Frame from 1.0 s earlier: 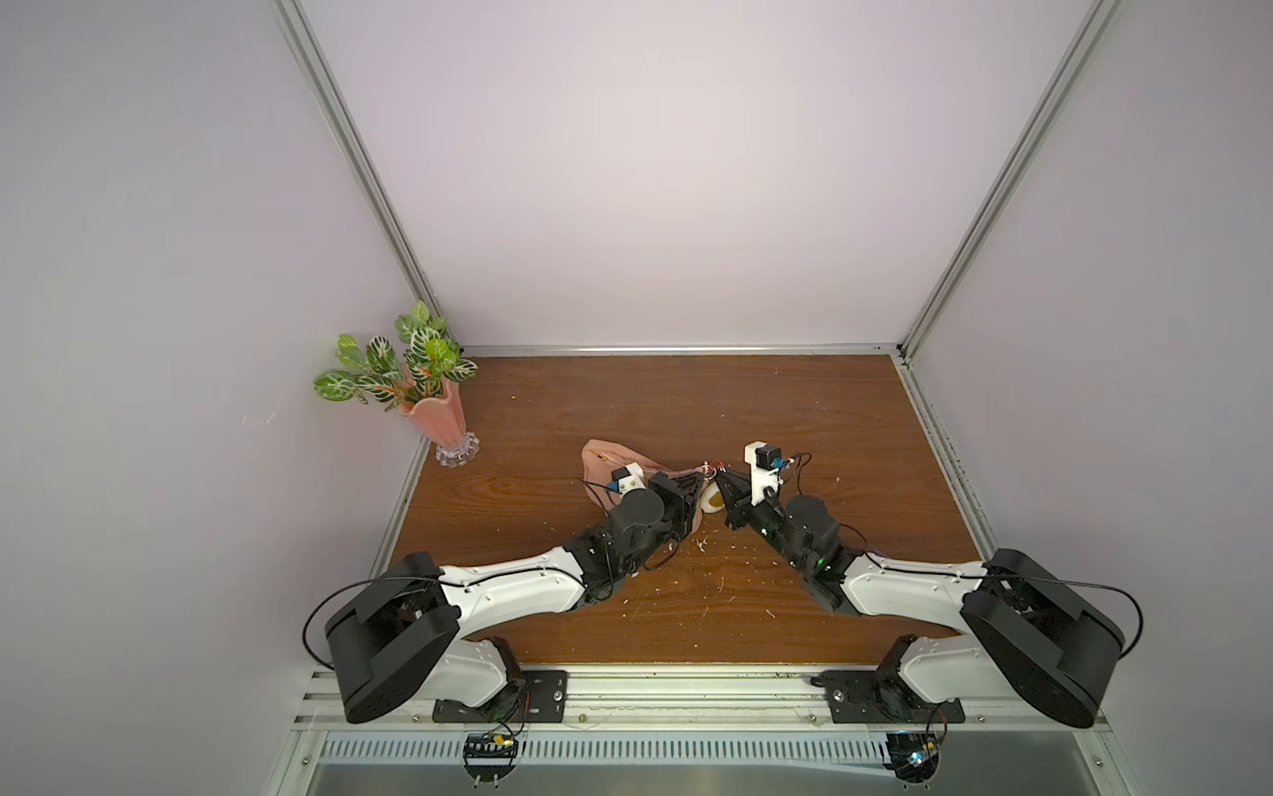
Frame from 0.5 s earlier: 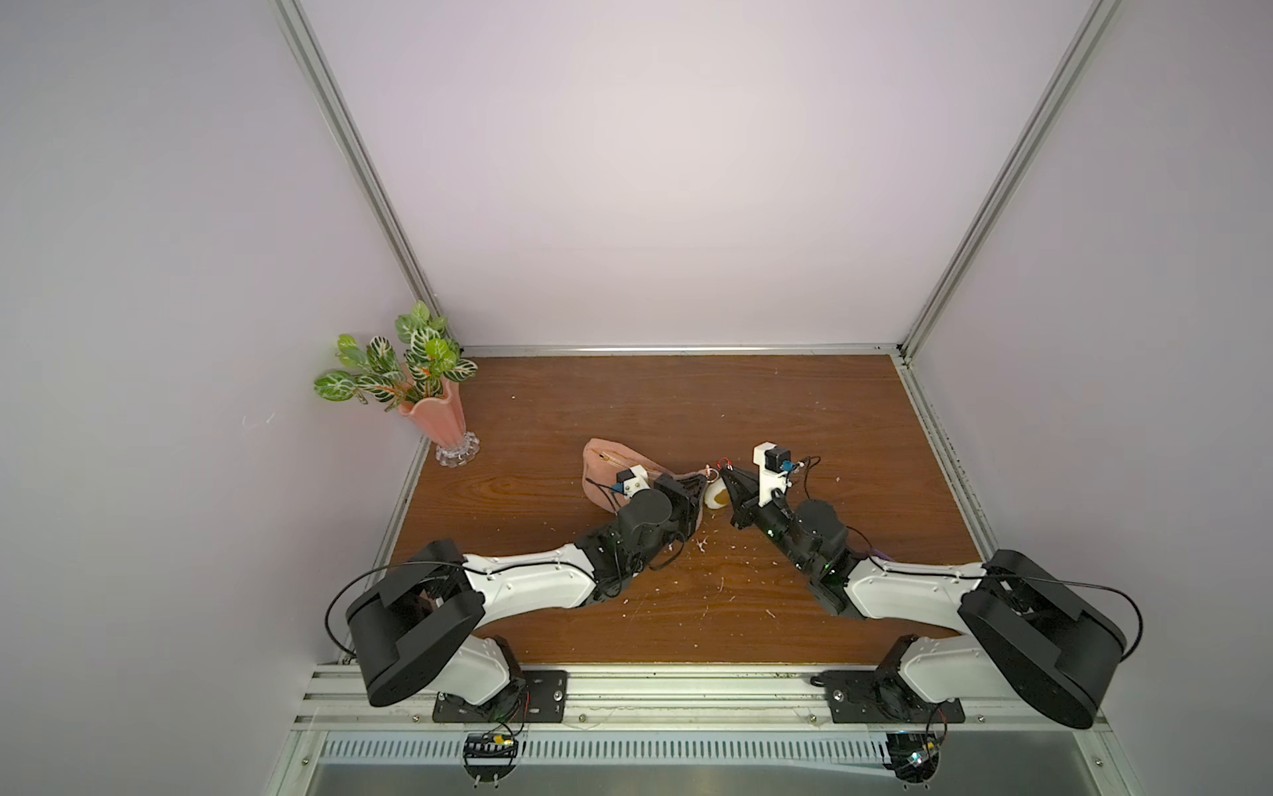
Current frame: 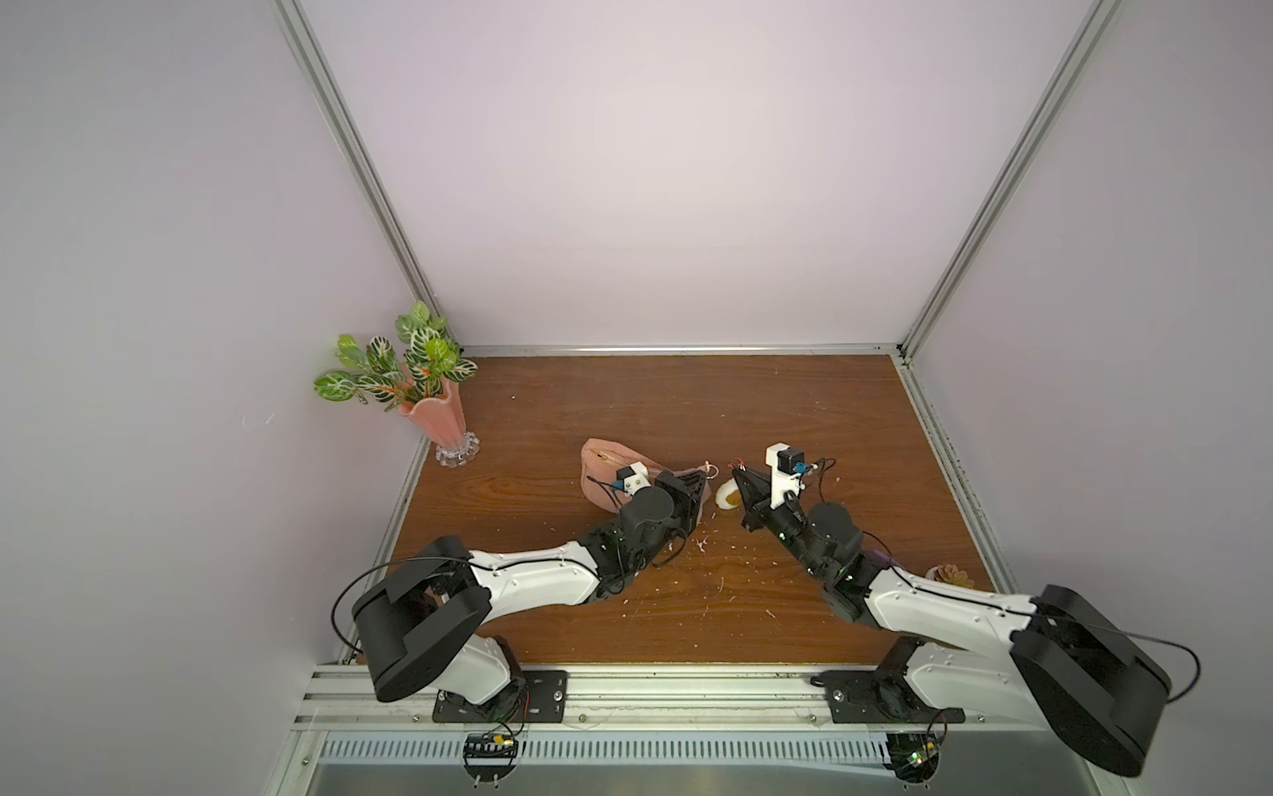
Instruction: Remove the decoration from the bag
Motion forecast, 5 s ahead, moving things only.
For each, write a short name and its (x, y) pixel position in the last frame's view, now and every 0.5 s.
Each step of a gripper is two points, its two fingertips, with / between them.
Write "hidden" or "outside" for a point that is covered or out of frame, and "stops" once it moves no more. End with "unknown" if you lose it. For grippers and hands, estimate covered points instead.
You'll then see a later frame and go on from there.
cream and brown plush charm: (730, 496) (760, 529) (758, 538) (758, 527) (754, 517) (752, 505) stops
left gripper: (702, 470)/(708, 474) (708, 450)/(714, 454) (718, 431)/(724, 435) (721, 420)/(727, 424) (711, 418)/(717, 422) (696, 426)/(703, 430) (668, 420)/(685, 422) (569, 396)/(636, 386) (507, 430)/(570, 416) (471, 455)/(533, 439) (478, 465)/(537, 451)
right gripper: (732, 470)/(740, 468) (760, 503)/(768, 499) (761, 513)/(769, 511) (757, 496)/(765, 494) (749, 481)/(758, 479) (740, 468)/(756, 466) (744, 450)/(791, 444) (768, 433)/(840, 427) (834, 443)/(904, 449) (867, 454)/(933, 466) (845, 462)/(906, 469)

